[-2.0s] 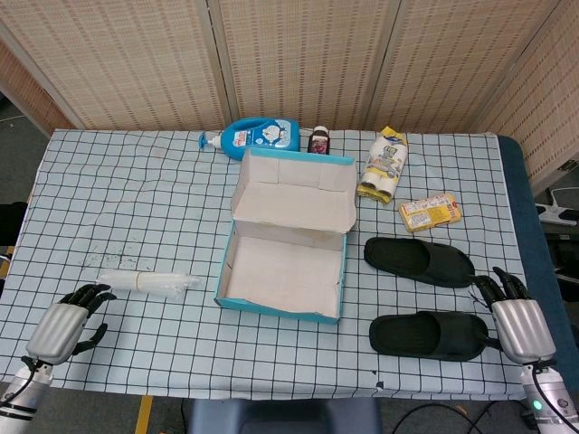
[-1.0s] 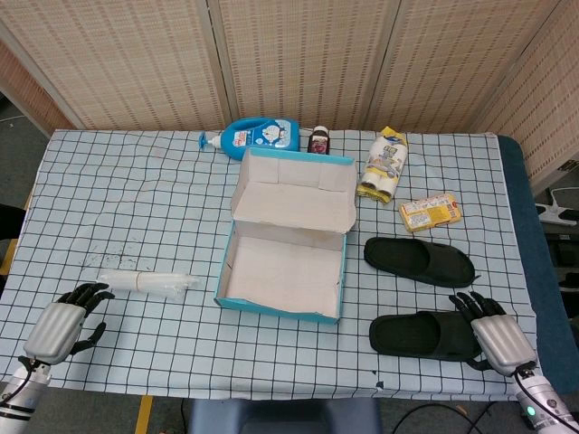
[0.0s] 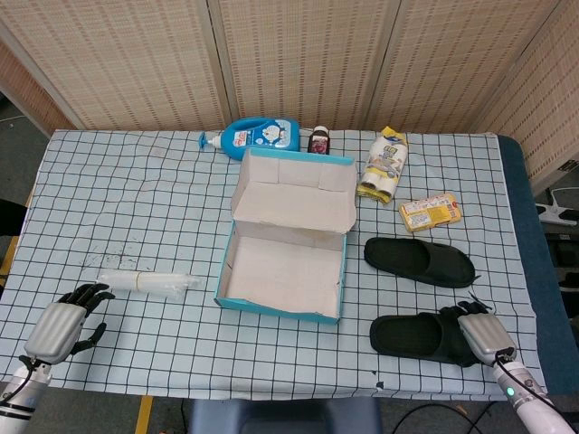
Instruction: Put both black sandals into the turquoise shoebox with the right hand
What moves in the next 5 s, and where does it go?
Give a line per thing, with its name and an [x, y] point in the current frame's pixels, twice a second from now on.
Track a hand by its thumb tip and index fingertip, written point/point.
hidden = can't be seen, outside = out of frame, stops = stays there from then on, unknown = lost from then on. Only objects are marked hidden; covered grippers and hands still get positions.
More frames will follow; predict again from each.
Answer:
black sandal: [429, 337] [432, 337] [421, 333] [383, 325] [313, 302] [275, 291] [289, 279] [289, 288] [296, 289] stops
turquoise shoebox: [287, 239] [287, 239] [287, 239] [287, 239] [287, 239] [287, 239] [290, 239] [290, 240] [297, 241] stops
right robot hand: [458, 363]/[440, 311] [462, 362]/[445, 312] [454, 356]/[436, 305] [422, 344]/[398, 291] [348, 317]/[329, 269] [310, 306]/[293, 259] [317, 294]/[302, 250] [315, 299]/[299, 259] [319, 299]/[307, 258] [322, 295]/[304, 230] [381, 286]/[370, 224]

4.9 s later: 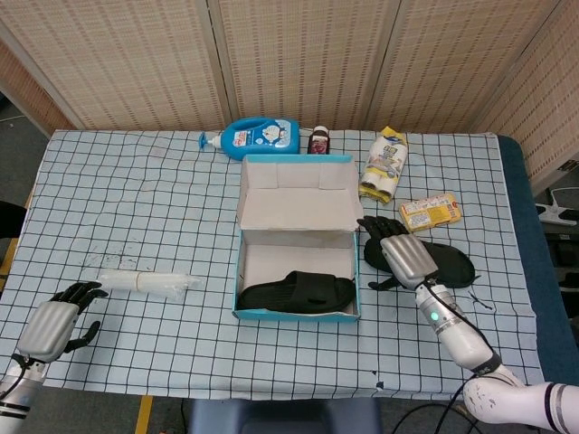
black sandal: [297, 294] [297, 294] [297, 294] [297, 294] [297, 294] [297, 294] [297, 294] [297, 294] [297, 294] [308, 295] [312, 296]
black sandal: [420, 261] [420, 261] [420, 261] [420, 261] [431, 247] [394, 237] [324, 242] [293, 248] [294, 253] [308, 256] [313, 256]
turquoise shoebox: [299, 241] [299, 241] [299, 241] [299, 241] [299, 241] [299, 241] [299, 241] [299, 241] [299, 241] [308, 241] [314, 241]
right robot hand: [369, 285]/[357, 221] [430, 293]/[422, 235] [427, 288]/[422, 234] [426, 285]/[423, 239] [436, 273]/[436, 228] [405, 268]/[405, 218] [334, 270]/[329, 223] [300, 271]/[293, 229] [299, 275]/[292, 236] [310, 278]/[306, 241] [315, 277]/[310, 240]

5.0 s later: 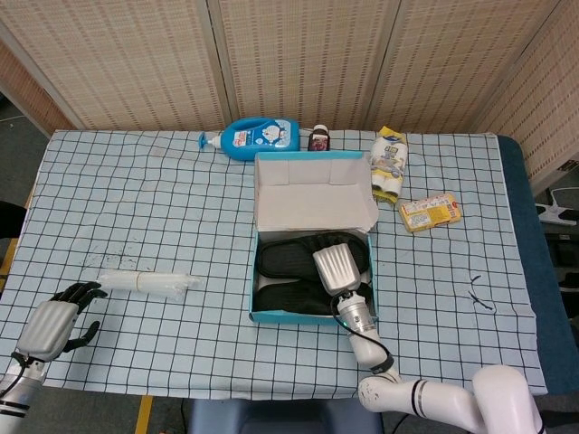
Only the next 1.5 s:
right robot hand: [315, 277]/[310, 240] [314, 269]/[304, 222] [319, 266]/[315, 232] [395, 275]/[394, 264]

